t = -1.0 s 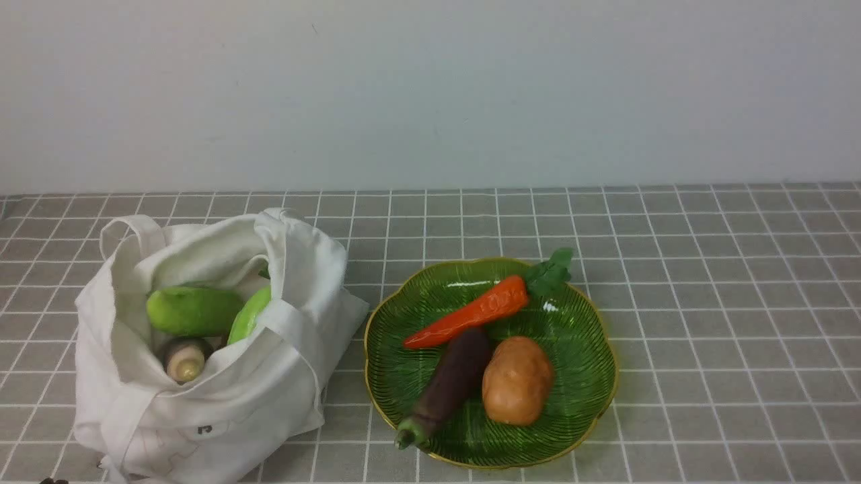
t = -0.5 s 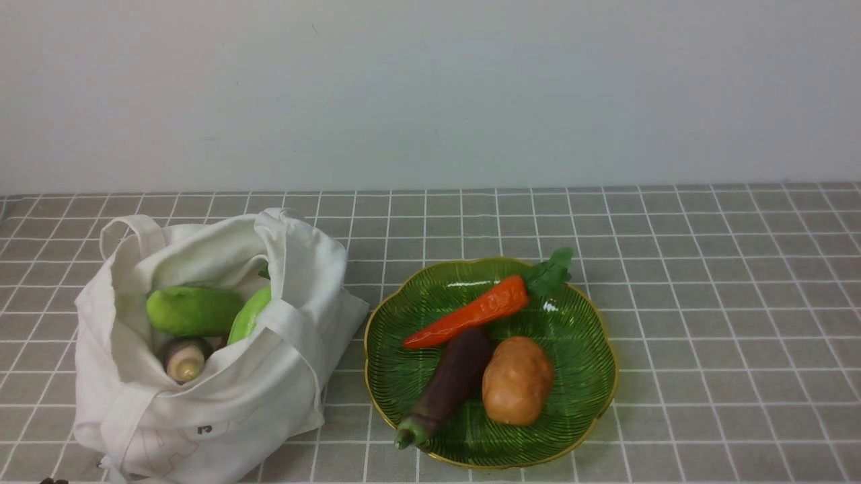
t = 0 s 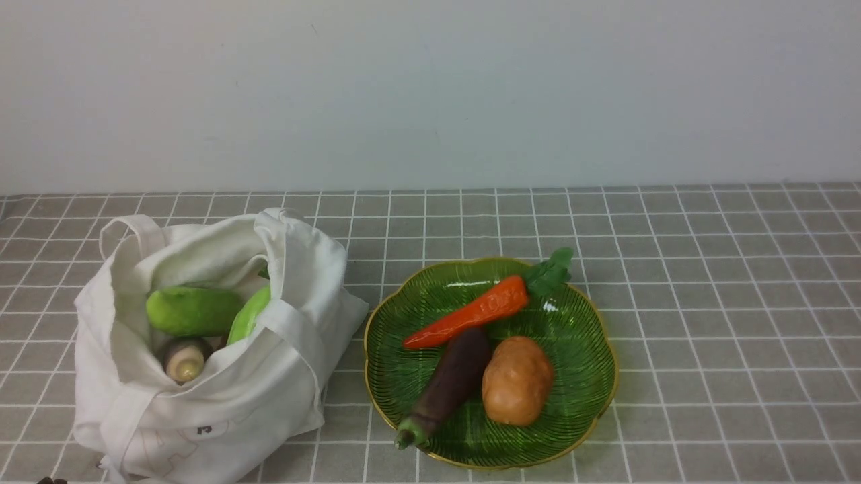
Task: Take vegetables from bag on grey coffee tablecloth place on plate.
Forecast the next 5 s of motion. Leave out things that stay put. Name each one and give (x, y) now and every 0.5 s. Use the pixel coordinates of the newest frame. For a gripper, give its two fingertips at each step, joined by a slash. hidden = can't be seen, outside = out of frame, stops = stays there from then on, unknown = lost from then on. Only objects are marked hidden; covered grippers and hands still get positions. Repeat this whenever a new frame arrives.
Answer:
green cucumber: (195, 311) (195, 311) (195, 311) (195, 311) (195, 311) (195, 311) (198, 312) (157, 254) (309, 258) (461, 261) (506, 291)
robot's left gripper: outside (17, 419)/(17, 419) outside (139, 266)/(139, 266) (136, 274)/(151, 278) (150, 281)/(194, 293) (168, 308)/(199, 316) (100, 250)/(139, 261) (229, 227)/(261, 245) (466, 255)/(496, 271) (458, 300)/(494, 320)

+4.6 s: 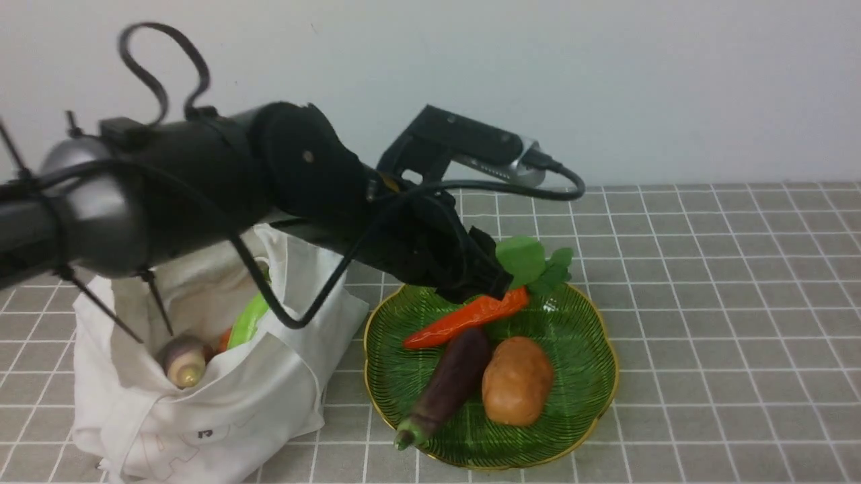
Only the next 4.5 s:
green cucumber: (491, 262) (510, 298) (521, 320) stops
robot's left gripper: (468, 265)/(497, 280) (453, 293)/(499, 320) (295, 144)/(313, 150) outside outside (36, 441)/(36, 441) outside stops

